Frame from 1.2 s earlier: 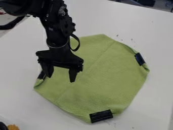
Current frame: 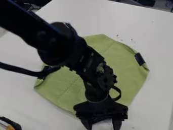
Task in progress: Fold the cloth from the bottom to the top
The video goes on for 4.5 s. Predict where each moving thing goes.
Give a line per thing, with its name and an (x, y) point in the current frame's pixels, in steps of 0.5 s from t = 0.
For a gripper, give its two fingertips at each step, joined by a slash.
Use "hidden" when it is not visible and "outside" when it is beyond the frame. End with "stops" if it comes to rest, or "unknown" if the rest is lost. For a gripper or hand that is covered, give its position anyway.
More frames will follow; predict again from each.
black robot gripper: (89, 129)/(116, 129) (92, 126)/(114, 128) (95, 123)/(107, 125) (98, 123)/(106, 124) (99, 119)/(104, 120) (89, 87)/(94, 87) (79, 54)/(82, 55) (77, 58)/(84, 59) (82, 66)/(99, 71) (84, 70)/(106, 75)

